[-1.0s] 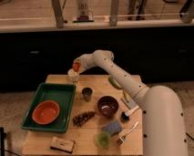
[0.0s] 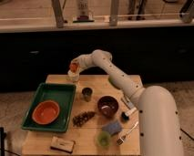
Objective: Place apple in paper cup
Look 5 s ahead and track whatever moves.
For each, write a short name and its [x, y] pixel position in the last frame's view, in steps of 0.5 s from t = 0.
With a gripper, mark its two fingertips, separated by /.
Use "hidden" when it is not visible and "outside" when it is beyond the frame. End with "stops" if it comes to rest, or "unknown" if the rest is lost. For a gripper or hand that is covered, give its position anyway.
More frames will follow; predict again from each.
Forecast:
red apple: [74, 67] [74, 66] [73, 65] [74, 73] [74, 75] stops
robot's right gripper: [73, 66]/[73, 65] [74, 69]/[71, 62] [76, 73]/[70, 57] [76, 73]/[71, 56] [77, 73]/[71, 56] [77, 74]/[72, 57] [77, 74]/[71, 57] [78, 74]/[72, 57] stops

